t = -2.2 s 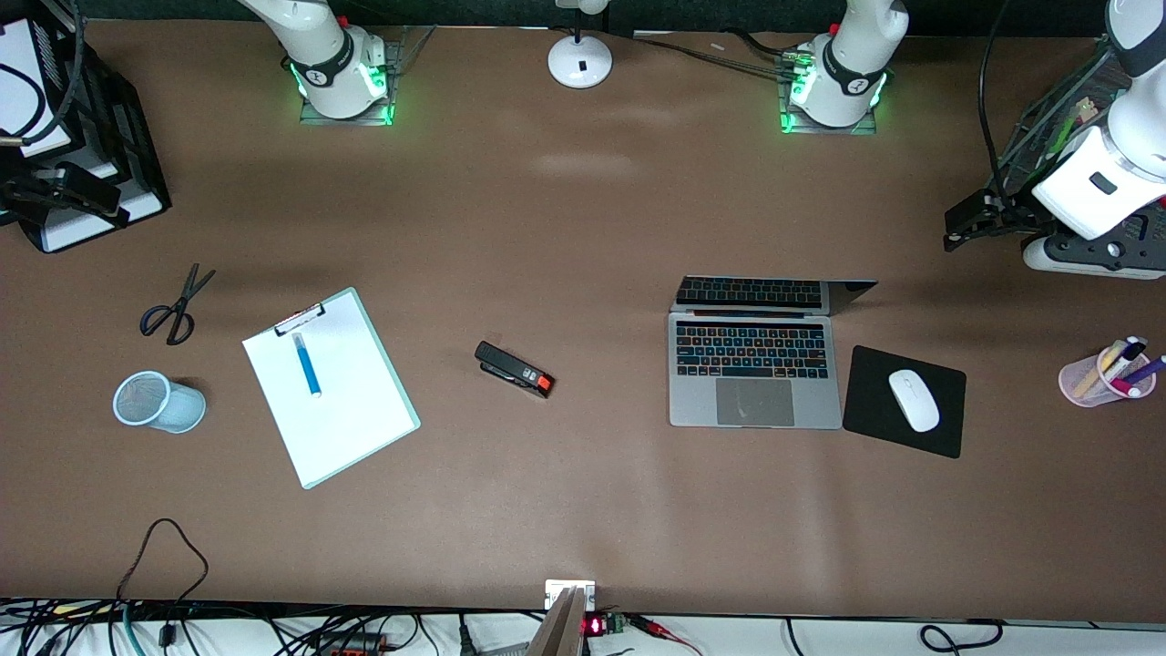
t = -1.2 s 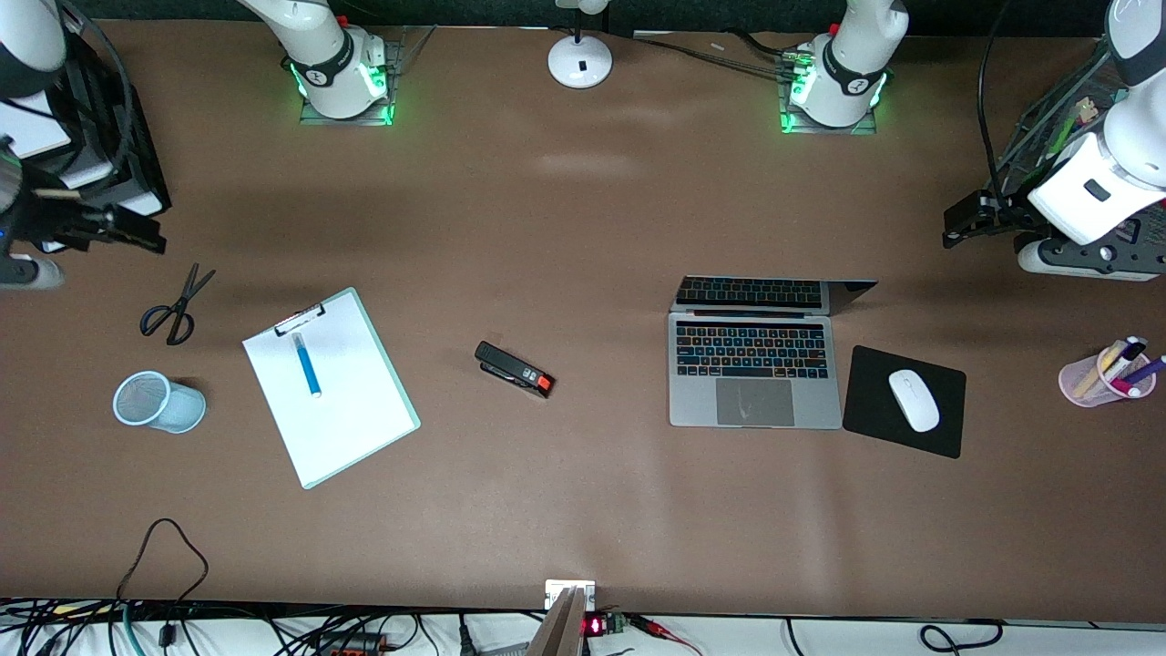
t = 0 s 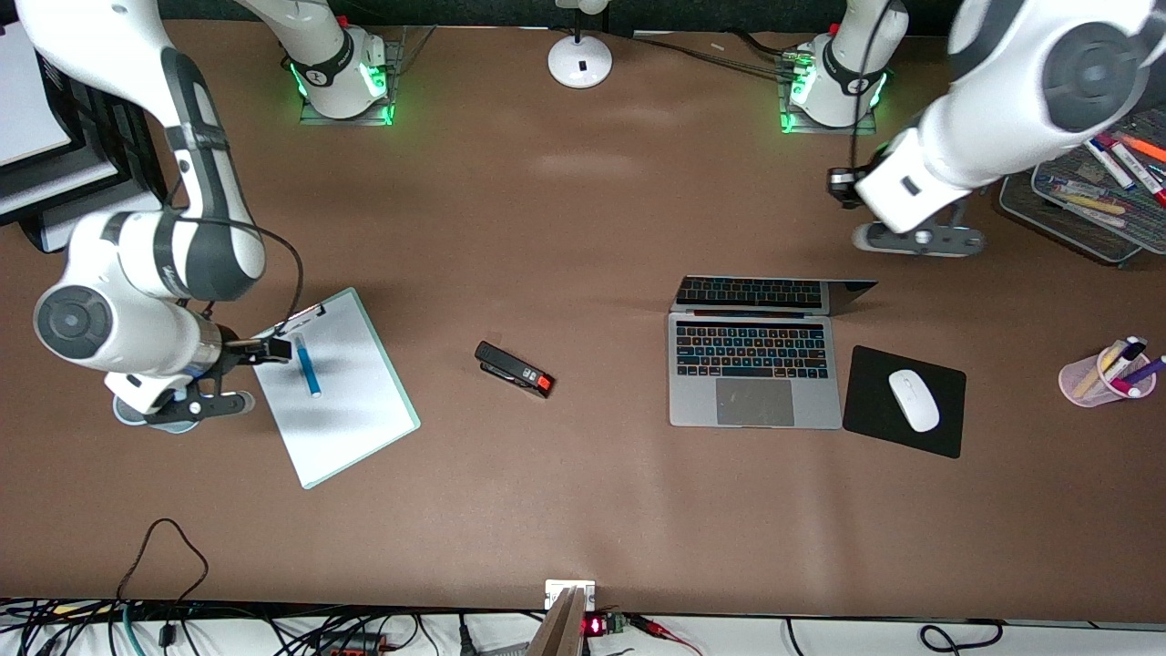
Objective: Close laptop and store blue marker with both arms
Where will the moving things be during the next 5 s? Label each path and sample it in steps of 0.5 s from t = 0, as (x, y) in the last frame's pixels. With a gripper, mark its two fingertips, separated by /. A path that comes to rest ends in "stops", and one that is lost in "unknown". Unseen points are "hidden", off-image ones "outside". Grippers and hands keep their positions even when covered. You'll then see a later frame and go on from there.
blue marker: (306, 364) (306, 364) (306, 364) (306, 364) (306, 364) (306, 364) (306, 364) (306, 364) (304, 364) (289, 364) (273, 364)
robot's left gripper: (847, 203)/(847, 203) (790, 234)/(790, 234) (772, 275)/(773, 275) (771, 322)/(771, 322) (773, 364)/(773, 364) (760, 391)/(761, 391) (749, 398)/(749, 398) (747, 400)/(747, 400) (748, 403)/(748, 403) (762, 400)/(763, 401) (807, 374)/(815, 375)
robot's right gripper: (224, 364)/(281, 358) (257, 390)/(309, 377) (277, 394)/(326, 379) (290, 393)/(323, 380) (296, 397)/(324, 386) (301, 399)/(323, 391) (302, 399)/(323, 391) (304, 399)/(324, 391) (308, 398)/(321, 393) (310, 397)/(319, 394) (293, 407)/(303, 403)

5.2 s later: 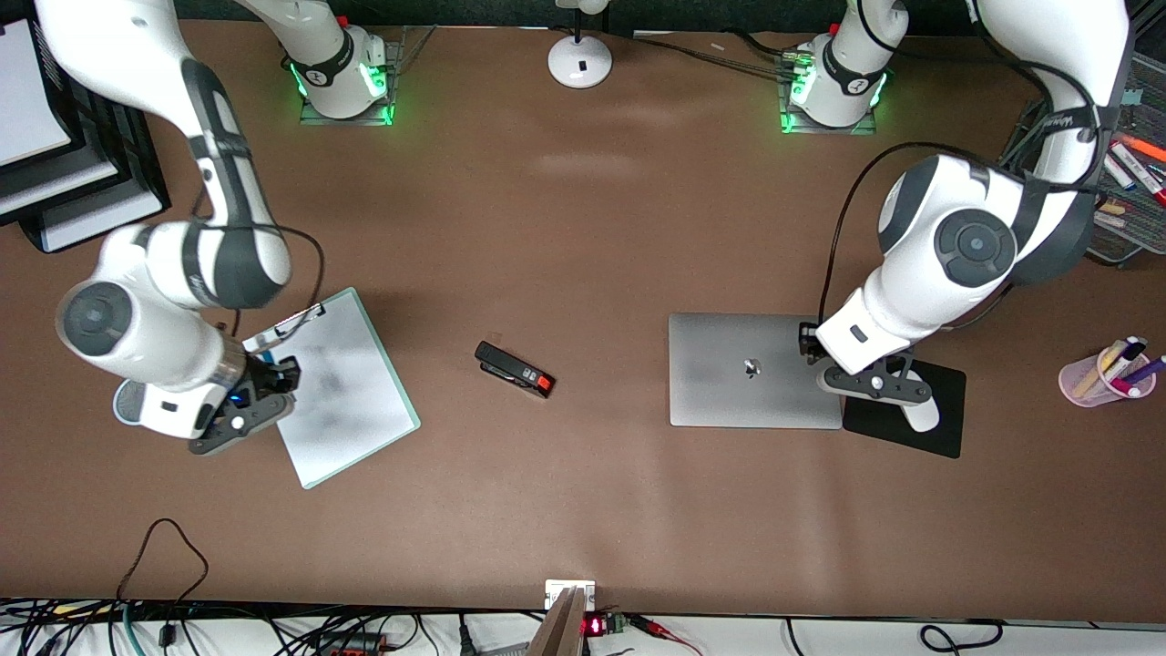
blue marker: (266, 364) (215, 386) (166, 404) (133, 397) (120, 394) (129, 395) (139, 397) (145, 397) (149, 395) (149, 395) (160, 401)
robot's left gripper: (808, 360)/(836, 365) (820, 316)/(884, 328) (862, 268)/(932, 282) (927, 234)/(1000, 246) (938, 233)/(1011, 240) stops
robot's right gripper: (278, 404)/(288, 399) (220, 403)/(229, 394) (187, 414)/(193, 402) (140, 404)/(146, 392) (124, 400)/(131, 389) (141, 392)/(146, 382) (146, 402)/(151, 392) (143, 405)/(149, 395) (149, 401)/(154, 391) (149, 398)/(154, 388) (131, 406)/(148, 375)

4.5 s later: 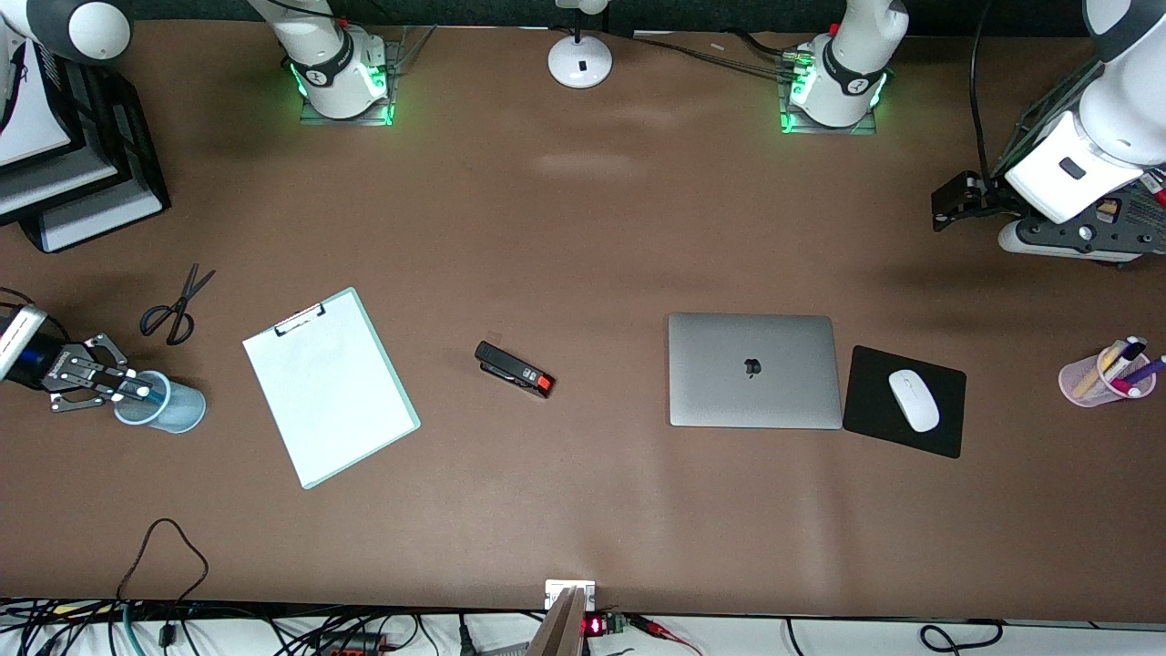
robot's right gripper: (149, 398)/(154, 388) (130, 407)/(148, 374) (93, 406)/(116, 350) (75, 398)/(98, 336) (126, 386)/(149, 323) (165, 374)/(209, 322) (173, 315)/(233, 294) (109, 277)/(180, 273) (32, 254)/(109, 257) (57, 237)/(129, 238) (53, 229)/(125, 232)

